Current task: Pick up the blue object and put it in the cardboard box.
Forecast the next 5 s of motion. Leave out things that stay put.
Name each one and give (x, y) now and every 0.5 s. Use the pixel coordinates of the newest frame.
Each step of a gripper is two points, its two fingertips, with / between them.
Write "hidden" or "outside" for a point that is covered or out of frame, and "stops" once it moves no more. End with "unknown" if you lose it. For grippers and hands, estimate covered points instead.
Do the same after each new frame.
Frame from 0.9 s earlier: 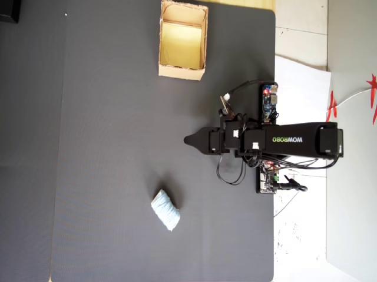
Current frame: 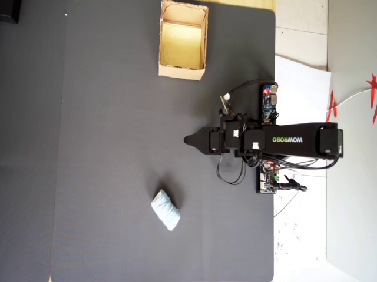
light blue yarn spool: (166, 210) (166, 210) (166, 210) (166, 210) (166, 210) (165, 211) (163, 212) (161, 214) (159, 217) (157, 218) (155, 193)
black robot gripper: (184, 140)/(187, 140) (184, 140)/(187, 140) (184, 148)/(186, 149) (180, 186)/(182, 186) (170, 207)/(180, 201) (164, 216)/(176, 208) (158, 216)/(173, 208) (154, 220)/(170, 210) (149, 223)/(167, 213) (149, 223)/(166, 214) (146, 195)/(162, 192)

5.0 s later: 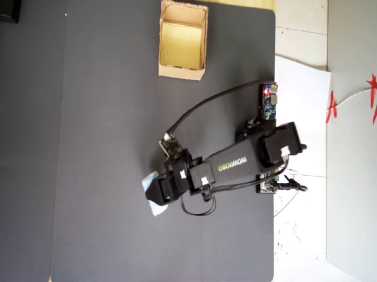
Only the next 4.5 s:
light blue yarn spool: (155, 193) (160, 147) (165, 100) (170, 67) (172, 53) (174, 42) stops
black robot gripper: (146, 195)/(162, 192) (154, 144)/(167, 149) (161, 92)/(171, 106) (170, 55)/(176, 75) (178, 40)/(182, 63) (183, 35)/(186, 59) (175, 72)/(180, 88) (174, 103)/(179, 111) (182, 117)/(185, 119) (184, 119)/(187, 121)

